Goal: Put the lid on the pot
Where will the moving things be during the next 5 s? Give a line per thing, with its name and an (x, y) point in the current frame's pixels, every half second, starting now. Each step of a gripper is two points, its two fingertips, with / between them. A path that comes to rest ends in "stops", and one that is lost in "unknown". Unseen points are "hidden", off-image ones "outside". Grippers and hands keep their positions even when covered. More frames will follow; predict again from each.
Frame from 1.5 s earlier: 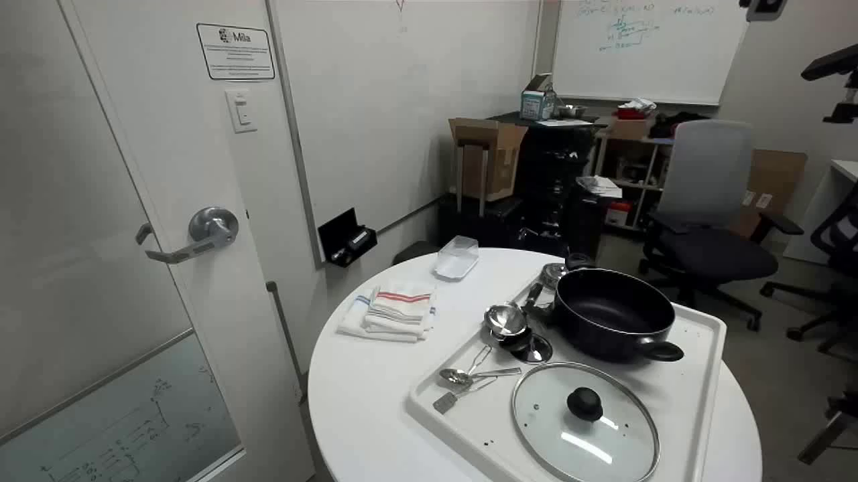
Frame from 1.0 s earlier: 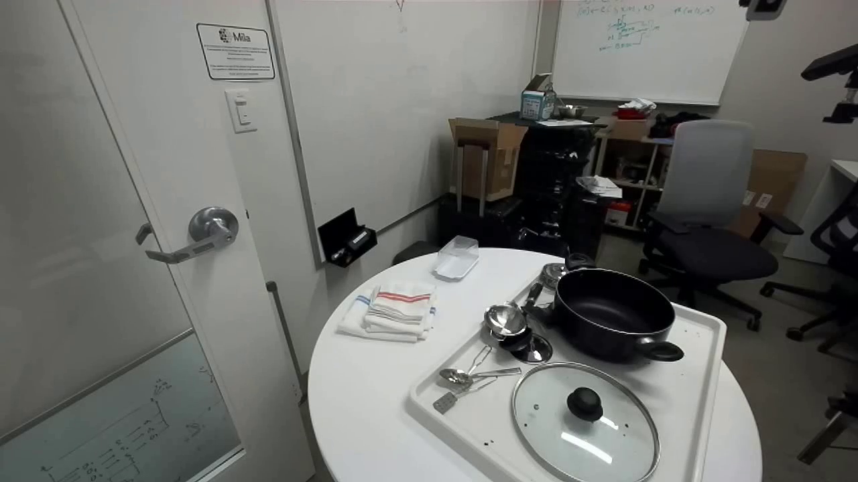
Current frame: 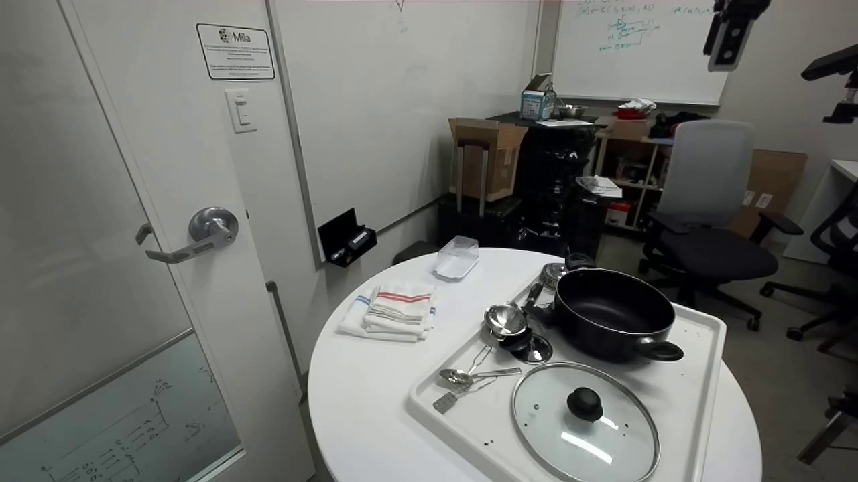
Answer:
gripper: (710, 54)/(713, 71) (642, 135)/(645, 155) (601, 208)/(608, 234) (585, 269)/(596, 301) (582, 315)/(595, 351) (585, 350)/(601, 389) (597, 359)/(614, 399) (599, 371)/(620, 413) (589, 380)/(610, 423) (579, 380)/(598, 421) (578, 391)/(588, 414)

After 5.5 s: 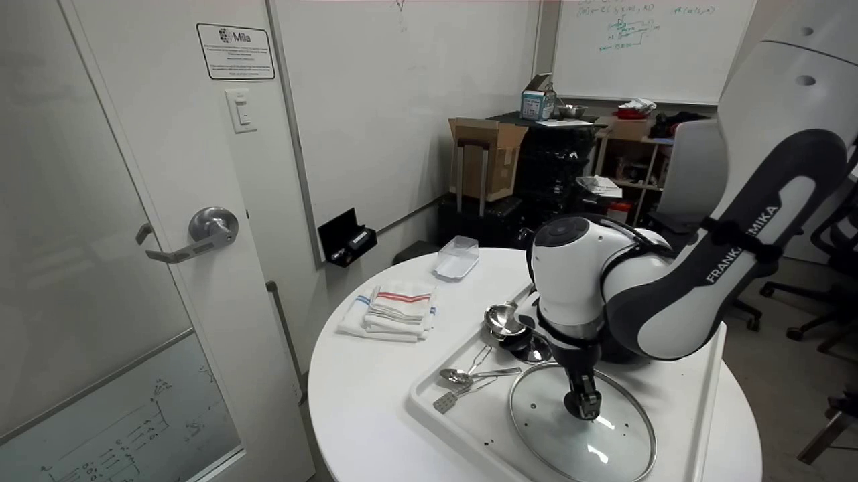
glass lid with black knob: (582, 423) (565, 410) (558, 375) (568, 344) (578, 313) (585, 306) (590, 297) (597, 296) (605, 297) (612, 298) (613, 299)
gripper: (576, 390)/(585, 412) (561, 379)/(570, 401) (554, 343)/(562, 365) (573, 301)/(577, 320) (581, 283)/(578, 297) (589, 281)/(581, 292) (596, 275)/(584, 284) (605, 270)/(592, 278) (617, 272)/(602, 279) (620, 279)/(604, 284) (620, 279)/(603, 283)

